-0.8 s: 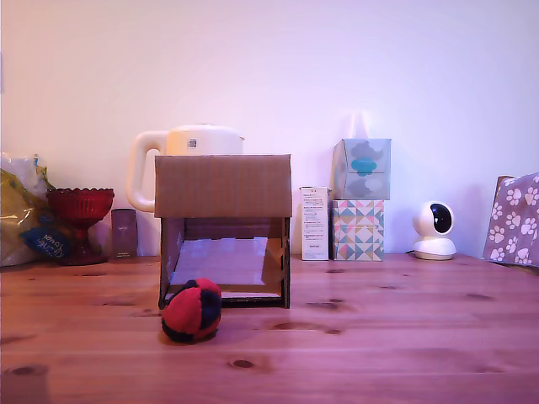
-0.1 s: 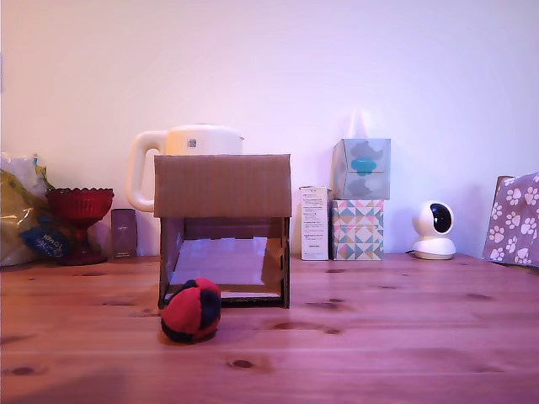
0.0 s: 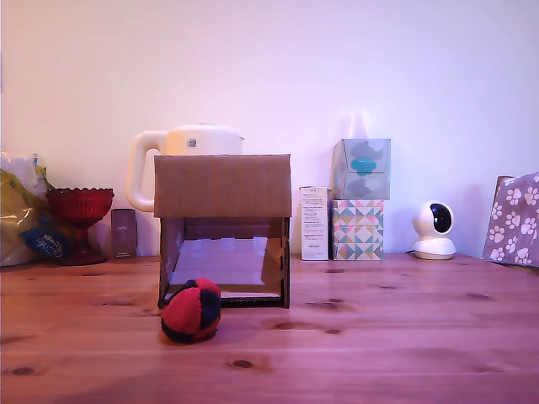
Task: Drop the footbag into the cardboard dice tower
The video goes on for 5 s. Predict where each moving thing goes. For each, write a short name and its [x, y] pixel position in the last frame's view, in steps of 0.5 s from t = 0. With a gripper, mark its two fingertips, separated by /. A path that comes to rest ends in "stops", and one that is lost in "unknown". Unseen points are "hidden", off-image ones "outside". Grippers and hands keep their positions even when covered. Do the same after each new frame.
red and black footbag: [191, 311] [191, 311] [191, 311] [191, 311] [191, 310] [190, 310] [180, 229] [168, 129] [195, 88] [220, 115] [216, 142]
gripper: outside [24, 124]/[24, 124] [119, 219]/[119, 219] [141, 249]/[169, 242] [184, 274]/[231, 271] [188, 314]/[217, 317] [194, 247]/[202, 245] [176, 117]/[183, 114] [196, 79]/[204, 77] [225, 114]/[231, 112] [214, 135]/[239, 127]

